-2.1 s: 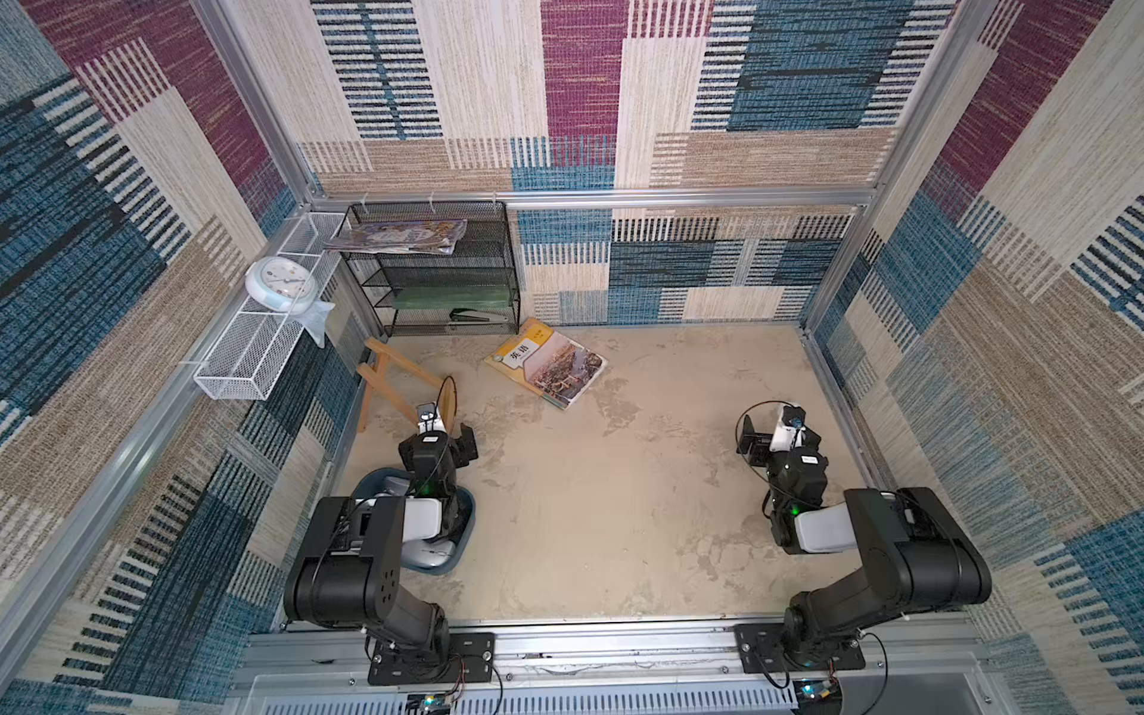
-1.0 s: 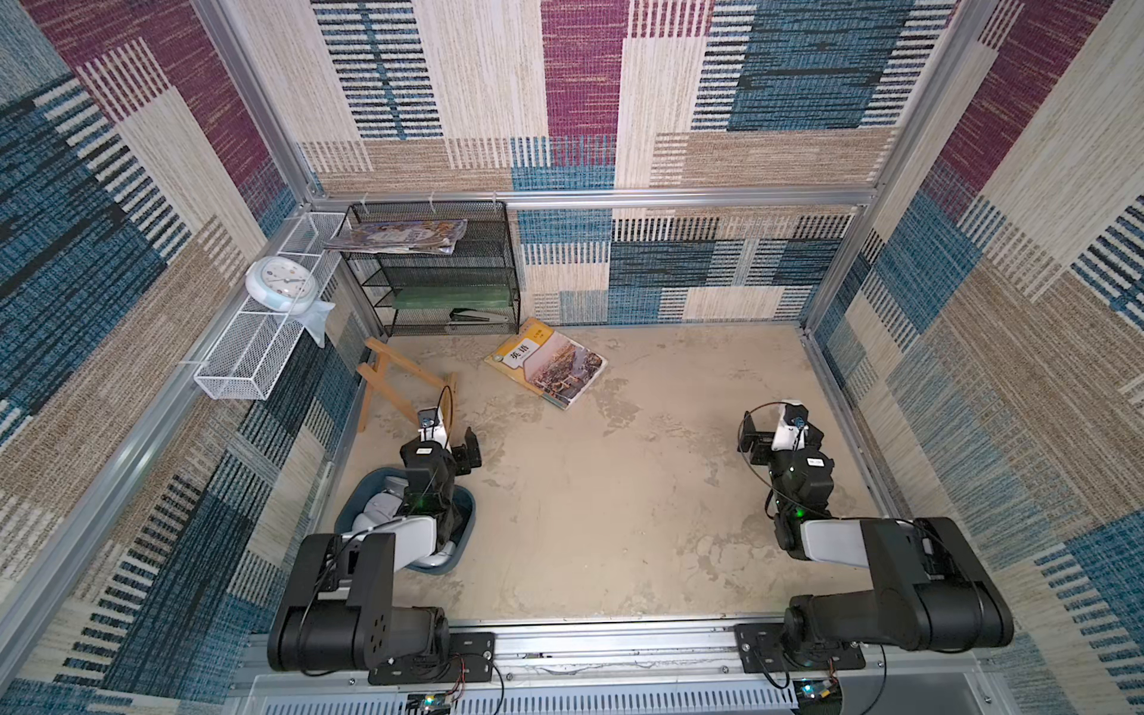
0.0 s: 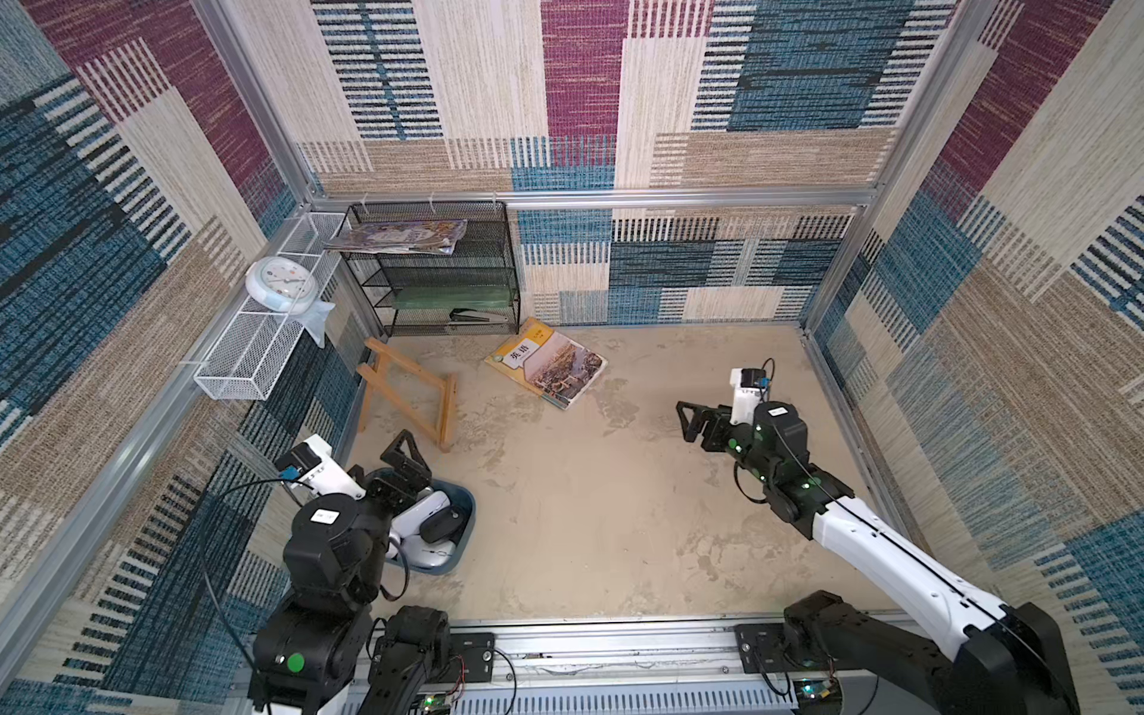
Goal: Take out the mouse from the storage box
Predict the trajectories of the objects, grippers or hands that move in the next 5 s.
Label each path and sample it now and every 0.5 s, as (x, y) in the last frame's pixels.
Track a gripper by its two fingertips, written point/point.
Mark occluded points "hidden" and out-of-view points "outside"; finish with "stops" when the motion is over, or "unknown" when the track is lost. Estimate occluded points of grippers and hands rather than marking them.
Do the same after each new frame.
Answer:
teal storage box: (406, 520) (406, 520) (406, 520) (406, 520) (409, 520) (456, 513) (503, 505) (545, 497) (565, 492) (570, 486) (584, 471)
flat lavender-white mouse: (420, 513) (420, 513) (420, 513) (421, 513) (424, 513) (470, 505) (517, 498) (557, 490) (576, 484) (580, 479) (590, 465)
white mouse: hidden (374, 531) (374, 531) (375, 531) (379, 533) (426, 524) (472, 516) (514, 510) (534, 508) (540, 502) (555, 489)
silver mouse: hidden (408, 490) (408, 490) (408, 490) (411, 490) (458, 482) (505, 475) (542, 468) (556, 465) (560, 460) (571, 449)
rounded white mouse: hidden (386, 509) (386, 509) (387, 509) (390, 509) (436, 500) (483, 492) (522, 485) (538, 483) (544, 478) (557, 468)
grey mouse: (425, 551) (425, 551) (425, 551) (426, 551) (429, 551) (476, 544) (523, 537) (566, 528) (590, 520) (595, 513) (608, 495)
black mouse: (441, 524) (441, 524) (441, 524) (442, 524) (445, 524) (492, 518) (539, 511) (580, 503) (601, 495) (605, 488) (615, 471)
robot's left gripper: (361, 466)/(409, 433) (334, 514)/(390, 484) (310, 535)/(365, 499) (305, 538)/(361, 500) (305, 538)/(361, 500) (316, 528)/(372, 491) (392, 494)/(441, 464) (447, 478)/(486, 451) (491, 476)/(525, 456) (509, 485)/(542, 469) (523, 478)/(555, 463)
robot's right gripper: (679, 403)/(719, 407) (567, 442)/(608, 432) (484, 485)/(525, 463) (461, 505)/(499, 477) (472, 498)/(510, 471) (520, 492)/(560, 470) (566, 491)/(607, 474) (615, 478)/(657, 469) (608, 473)/(649, 469) (594, 485)/(629, 486) (599, 452)/(634, 454)

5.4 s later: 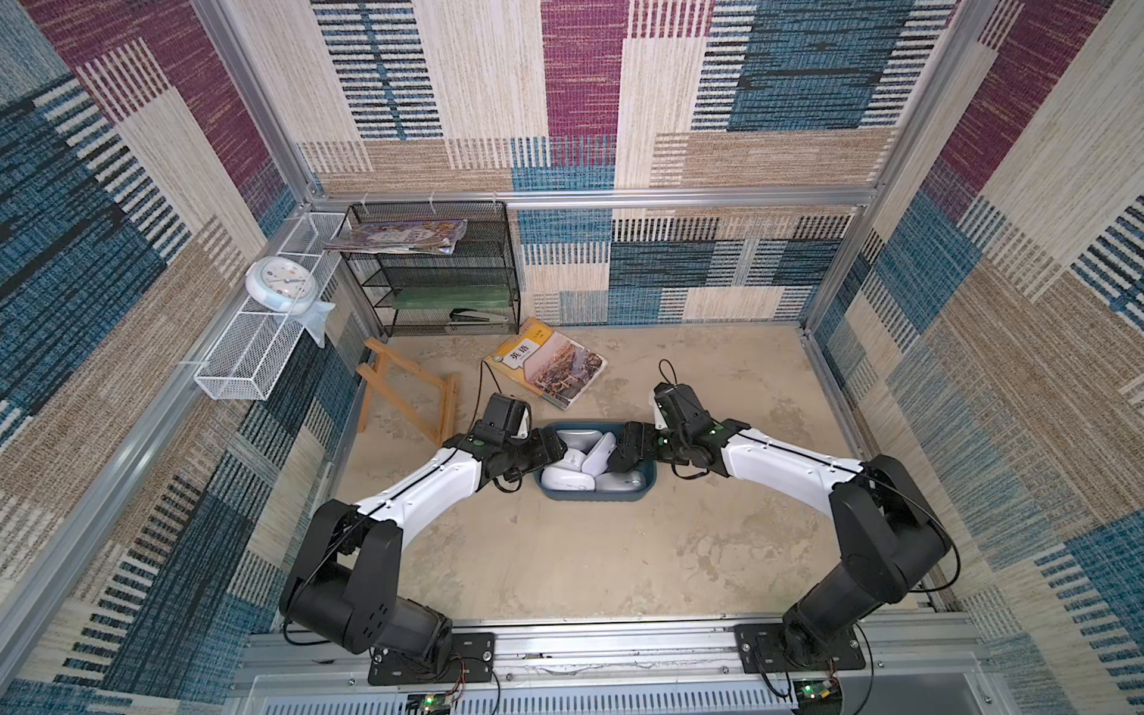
teal storage box: (595, 459) (595, 459) (600, 442) stops
flat lavender-white mouse: (599, 454) (599, 454) (604, 435) (606, 427) (606, 427) (606, 427) (606, 427) (606, 427) (606, 427) (604, 428) (587, 433)
white mouse: (567, 479) (567, 479) (574, 460) stops
silver mouse: (579, 440) (579, 440) (582, 423) (583, 416) hidden hidden hidden hidden hidden hidden (583, 416)
rounded white mouse: (568, 459) (568, 459) (572, 442) stops
grey mouse: (618, 481) (618, 481) (624, 460) stops
black mouse: (624, 458) (624, 458) (630, 437) stops
robot's left gripper: (536, 463)/(567, 448) (539, 467)/(569, 453) (547, 446)/(577, 431) (540, 443)/(574, 430) (536, 429)/(571, 422) (585, 423)/(617, 421) (593, 426)/(620, 429) (598, 432)/(619, 435) (606, 435)/(615, 437) (606, 428)/(616, 429) (584, 438)/(594, 437)
robot's right gripper: (617, 442)/(655, 447) (618, 459)/(651, 464) (616, 430)/(651, 434) (634, 428)/(672, 432) (662, 423)/(705, 422) (684, 441)/(728, 440) (683, 440)/(727, 440) (680, 442)/(724, 441) (679, 439)/(723, 439) stops

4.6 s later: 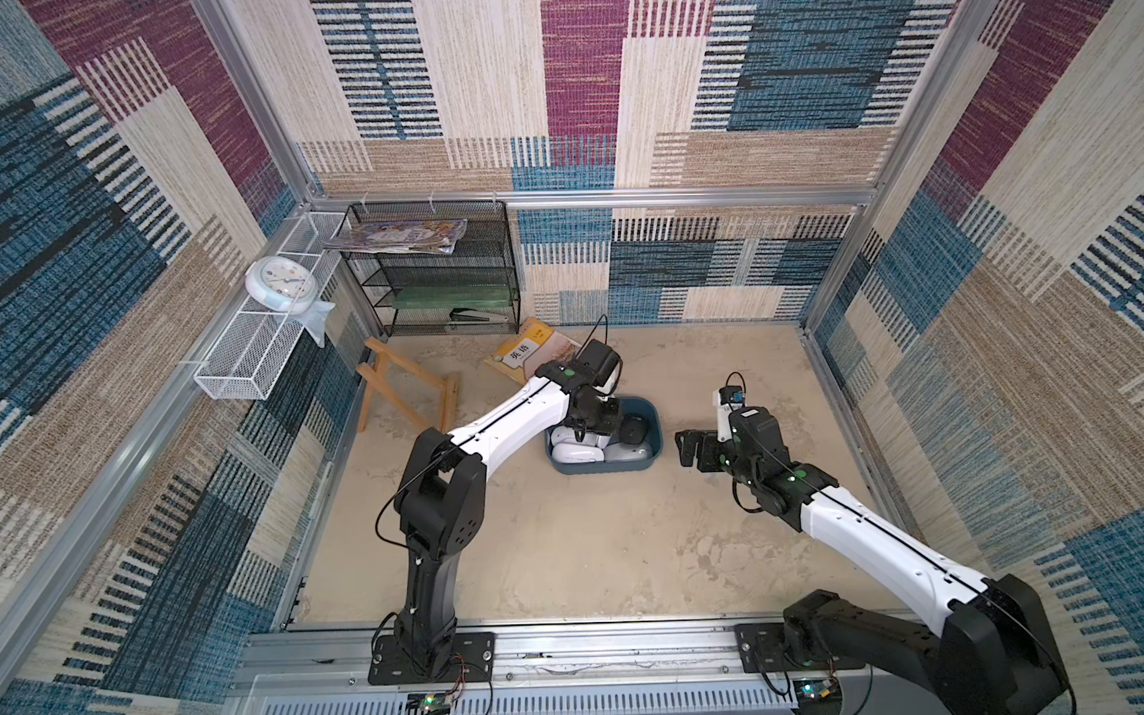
flat lavender-white mouse: (602, 429) (583, 434) (547, 459) (532, 477) (526, 488) stops
robot's left gripper: (603, 427)/(614, 428) (574, 444)/(584, 442) (545, 468)/(553, 465) (524, 490)/(532, 483) (527, 498)/(537, 488) (496, 490)/(524, 471) (450, 491)/(485, 471) (440, 502)/(477, 482) stops
robot's right gripper: (677, 436)/(720, 435) (671, 437)/(713, 437) (656, 438)/(697, 438) (637, 440)/(678, 437) (633, 441)/(673, 437) (631, 438)/(672, 434) (604, 438)/(644, 431) (575, 462)/(607, 442) (560, 463)/(586, 442) (573, 452)/(596, 435) (571, 461)/(590, 445)

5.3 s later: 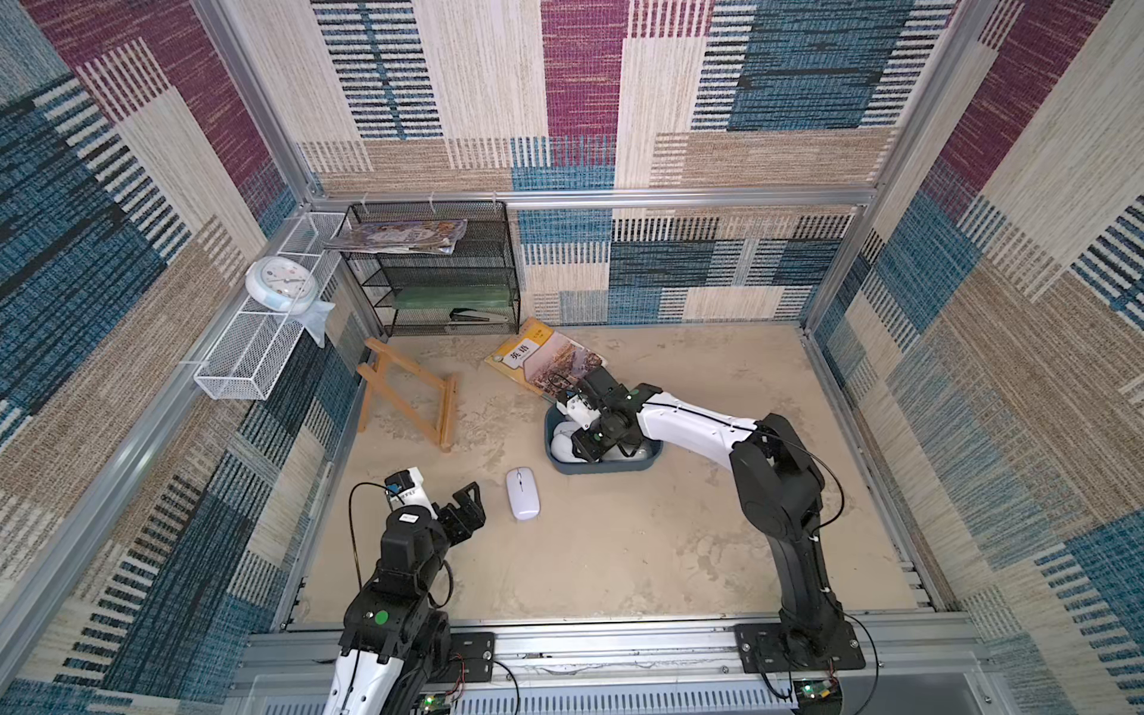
white mouse: (574, 449) (572, 445) (571, 442) (569, 436) (570, 432) (572, 432) (574, 434) (577, 436) (579, 468) (574, 494) (567, 504)
robot's right gripper: (575, 455)/(586, 446) (572, 457)/(584, 447) (565, 454)/(587, 439) (557, 444)/(584, 433) (558, 441)/(579, 434) (561, 436)/(572, 431) (566, 430)/(578, 426) (571, 445)/(583, 441) (574, 488)/(586, 483) (567, 512)/(578, 509) (559, 518)/(570, 516)

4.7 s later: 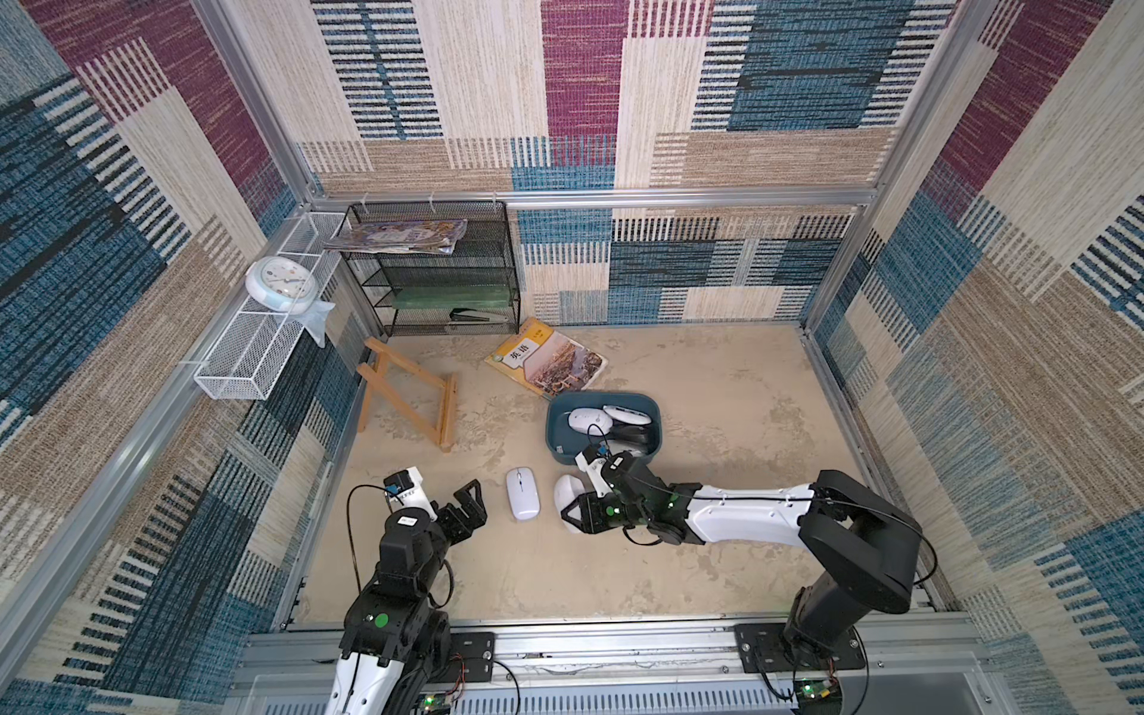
robot's left gripper: (437, 503)/(477, 483) (437, 503)/(477, 483) (437, 504)/(477, 484) (437, 506)/(478, 485) (457, 484)/(494, 459) (538, 435)/(574, 423) (593, 420)/(622, 408) (610, 423)/(635, 412) (613, 424)/(634, 414) (620, 419)/(641, 409) (622, 420)/(646, 409)
robot's right gripper: (562, 514)/(573, 512) (556, 516)/(567, 515) (552, 514)/(570, 512) (561, 494)/(590, 489) (607, 445)/(644, 435) (658, 440)/(696, 433) (674, 447)/(713, 442) stops

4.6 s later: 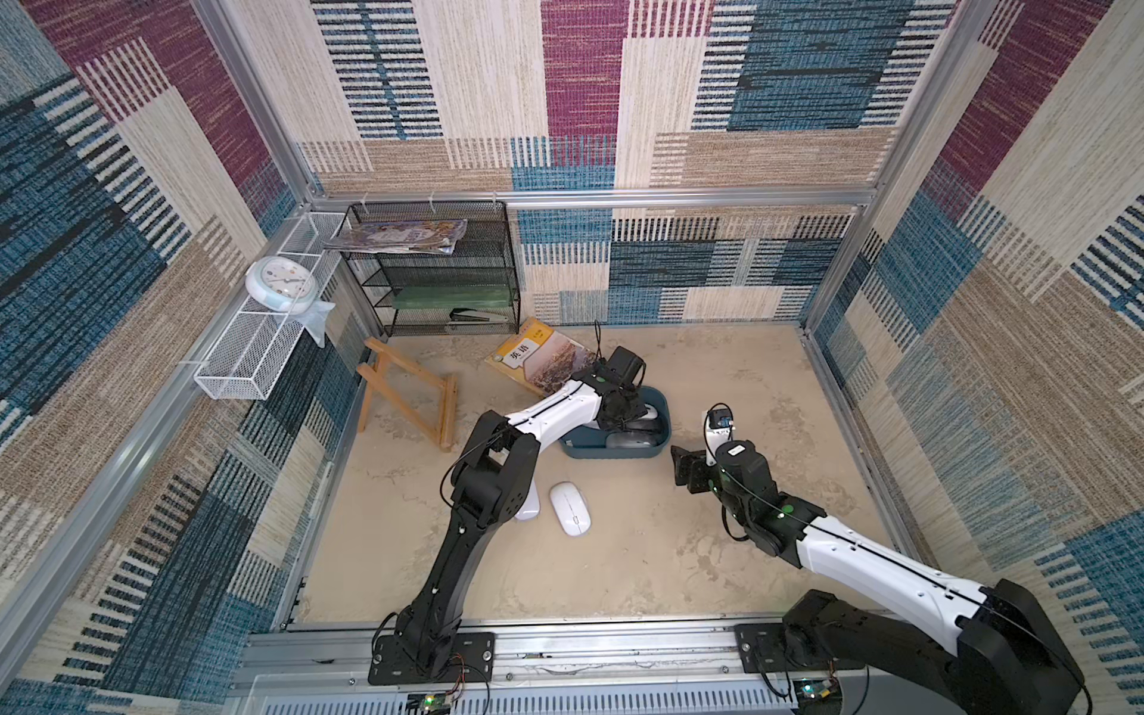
silver mouse: (638, 411) (643, 413) (643, 413) (643, 414) (641, 415) (629, 419) (618, 443) (611, 486) hidden hidden hidden
robot's left gripper: (620, 419)/(641, 409) (624, 419)/(648, 409) (630, 410)/(653, 397) (628, 412)/(647, 400) (632, 401)/(641, 395) (624, 396)/(635, 391) (598, 420)/(611, 417) (613, 473)/(626, 477) (627, 480)/(638, 489) (627, 483)/(634, 493) (622, 488)/(628, 500)
robot's right gripper: (673, 448)/(713, 443) (672, 449)/(710, 443) (670, 449)/(708, 443) (669, 449)/(708, 443) (669, 449)/(708, 443) (670, 449)/(708, 443) (671, 442)/(710, 438) (699, 436)/(739, 439) (723, 444)/(762, 452) (736, 441)/(775, 450) (750, 432)/(791, 442)

